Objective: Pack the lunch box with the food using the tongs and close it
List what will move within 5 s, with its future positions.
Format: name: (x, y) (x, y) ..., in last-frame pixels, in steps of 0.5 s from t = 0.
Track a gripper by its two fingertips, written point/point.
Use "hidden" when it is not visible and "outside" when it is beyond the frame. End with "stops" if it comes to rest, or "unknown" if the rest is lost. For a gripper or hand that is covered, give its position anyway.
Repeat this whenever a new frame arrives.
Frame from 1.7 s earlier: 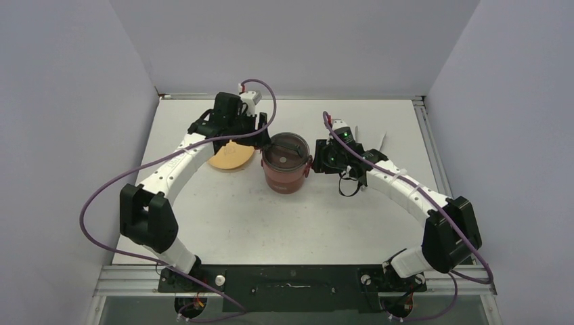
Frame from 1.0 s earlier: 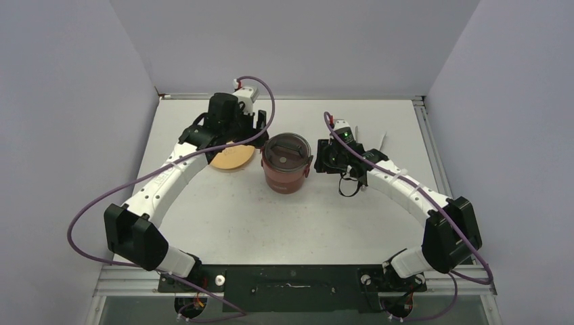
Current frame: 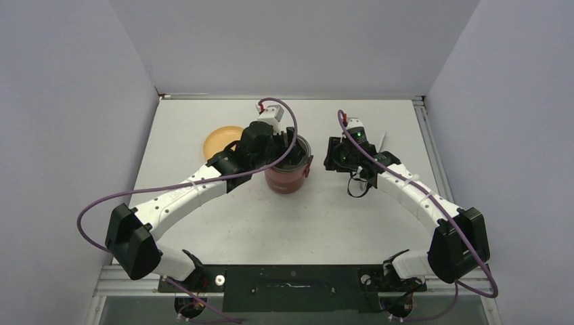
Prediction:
robot's left gripper: (287, 151)/(304, 151) (289, 148)/(307, 148) (284, 146)/(301, 145) (278, 143)/(299, 145) (245, 131)/(268, 131) (227, 143)/(249, 141) stops
robot's right gripper: (325, 163)/(337, 163) (323, 163)/(334, 164) (320, 163)/(332, 163) (322, 159)/(335, 159) (305, 143)/(321, 138) (283, 147)/(296, 135) (283, 147)/(293, 135) (284, 144)/(290, 138) (283, 147)/(288, 141) stops

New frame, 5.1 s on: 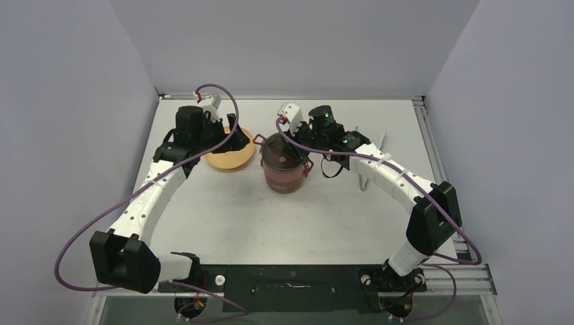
robot's left gripper: (228, 141)/(248, 139) (230, 141)/(250, 140) (258, 138)/(279, 144) (269, 134)/(293, 143) stops
robot's right gripper: (283, 150)/(287, 144) (280, 153)/(289, 140) (305, 138)/(320, 129) (318, 160)/(333, 155) (317, 167)/(332, 164) (312, 172)/(326, 168) (303, 179)/(319, 171) (304, 172)/(321, 165) (307, 169)/(324, 162) (312, 171)/(330, 164) (319, 170)/(336, 165)

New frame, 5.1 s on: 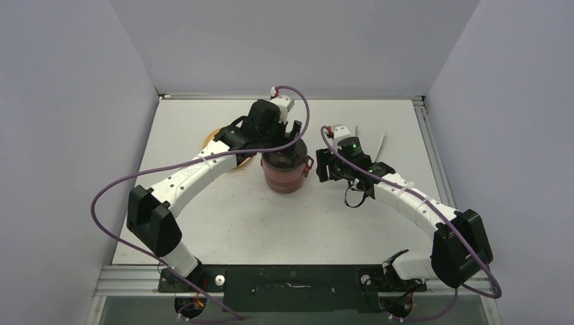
robot's right gripper: (318, 171)/(335, 166) (314, 171)/(331, 166) (312, 169)/(328, 165) (310, 168)/(325, 165) (312, 163)/(328, 160) (312, 158)/(329, 150) (305, 167)/(321, 157) (305, 165)/(321, 156) (305, 163)/(321, 155) (307, 164)/(324, 156) (316, 167)/(334, 161)

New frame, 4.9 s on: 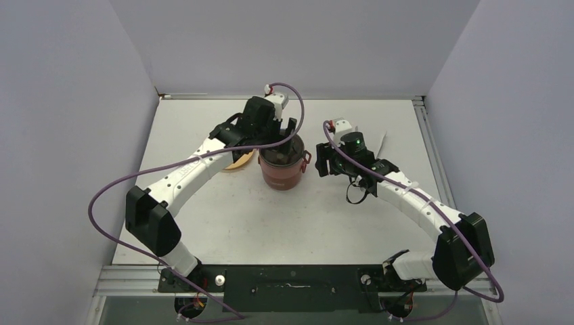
robot's left gripper: (265, 136)/(291, 144) (268, 135)/(294, 143) (269, 135)/(294, 143) (269, 135)/(293, 143) (269, 134)/(292, 142) (269, 133)/(291, 141) (268, 133)/(290, 140) (264, 132)/(290, 141) (245, 121)/(272, 126) (237, 133)/(257, 128) (232, 133)/(252, 127)
robot's right gripper: (316, 165)/(334, 159) (316, 170)/(333, 165) (312, 167)/(328, 163) (310, 169)/(325, 165) (309, 168)/(323, 165) (303, 166)/(316, 163) (301, 165)/(313, 164) (303, 163)/(317, 162) (311, 151)/(330, 148) (285, 143)/(300, 132) (274, 142)/(284, 131)

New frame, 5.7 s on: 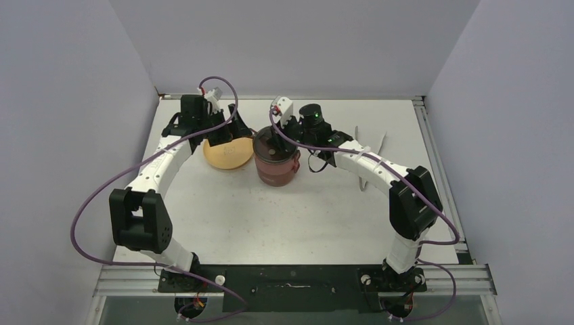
robot's left gripper: (232, 139)/(251, 133) (229, 139)/(248, 133) (229, 138)/(245, 131) (235, 141)/(251, 134) (235, 140)/(252, 134) (234, 138)/(251, 132) (239, 143)/(255, 137) (242, 142)/(258, 136) (247, 142)/(262, 136) (245, 144)/(262, 136) (234, 138)/(256, 133)
robot's right gripper: (268, 141)/(273, 135) (266, 141)/(270, 135) (265, 141)/(269, 135) (266, 142)/(270, 135) (264, 142)/(268, 136) (262, 143)/(266, 136) (267, 143)/(272, 137) (270, 143)/(274, 137) (272, 144)/(277, 138) (274, 144)/(281, 137) (284, 149)/(300, 136)

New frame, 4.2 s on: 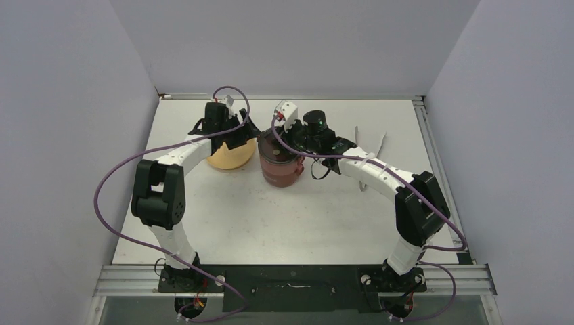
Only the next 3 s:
dark red lunch box with lid: (281, 157) (284, 158) (287, 159) (293, 160) stops
robot's left gripper: (249, 143)/(263, 136) (242, 144)/(262, 137) (222, 134)/(246, 129) (188, 134)/(216, 128) (177, 139)/(206, 133) (173, 142)/(203, 135) (157, 146)/(189, 138)
robot's right gripper: (273, 144)/(278, 138) (277, 145)/(287, 135) (291, 150)/(311, 137) (354, 130)/(381, 130) (359, 139)/(384, 141) (340, 142)/(365, 142) (377, 138)/(407, 142)

